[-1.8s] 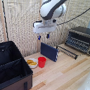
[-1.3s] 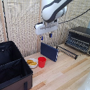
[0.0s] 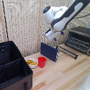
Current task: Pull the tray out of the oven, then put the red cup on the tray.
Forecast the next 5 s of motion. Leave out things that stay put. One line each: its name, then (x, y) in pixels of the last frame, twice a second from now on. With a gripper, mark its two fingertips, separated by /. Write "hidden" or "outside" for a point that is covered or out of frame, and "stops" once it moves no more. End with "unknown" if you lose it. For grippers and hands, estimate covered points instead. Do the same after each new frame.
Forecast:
gripper: (62, 34)/(56, 40) (65, 33)/(59, 38) (67, 31)/(62, 37) (71, 30)/(66, 37) (74, 31)/(70, 37) (76, 31)/(73, 38) (77, 33)/(74, 39) (79, 36)/(76, 42) (81, 39)/(77, 45) (81, 41)/(79, 45) (80, 41)/(80, 42)

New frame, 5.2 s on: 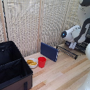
dark ridged oven tray: (82, 40) (81, 40) (79, 41) (78, 42) stops
gripper: (80, 41)/(80, 42) (77, 43)/(76, 43) (73, 43)/(73, 44) (72, 44)/(71, 47) (74, 41)/(72, 47) (77, 37)/(74, 44) (77, 35)/(72, 41) (73, 36)/(68, 41) (71, 36)/(65, 41) (70, 36)/(63, 40) (68, 37)/(60, 40)

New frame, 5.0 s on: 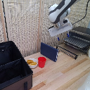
red cup: (42, 62) (42, 62) (42, 62) (42, 62) (42, 62) (42, 62) (42, 62) (42, 62) (42, 62) (43, 62) (44, 63)
gripper: (68, 37)/(60, 40) (62, 37)/(53, 39) (56, 38)/(47, 39) (54, 41)/(45, 42) (55, 45)/(46, 46) (54, 49)/(45, 51) (52, 52)/(44, 53) (53, 57)/(45, 58) (54, 60)/(46, 61) (53, 60)/(47, 61) (50, 60)/(49, 60)

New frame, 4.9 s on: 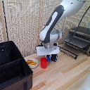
red cup: (44, 63) (44, 61) (43, 51) (41, 41) (45, 31) (51, 25) (59, 25) (66, 25) (72, 27) (75, 32) (75, 37)
gripper: (51, 60)/(49, 60) (49, 58)/(49, 58) (48, 48)/(47, 48) (45, 39)/(45, 39) (48, 28)/(48, 28) (54, 23)/(54, 23) (62, 23)/(62, 23) (70, 24)/(70, 24) (76, 26)/(76, 26) (79, 30)/(78, 30) (79, 35)/(78, 35)

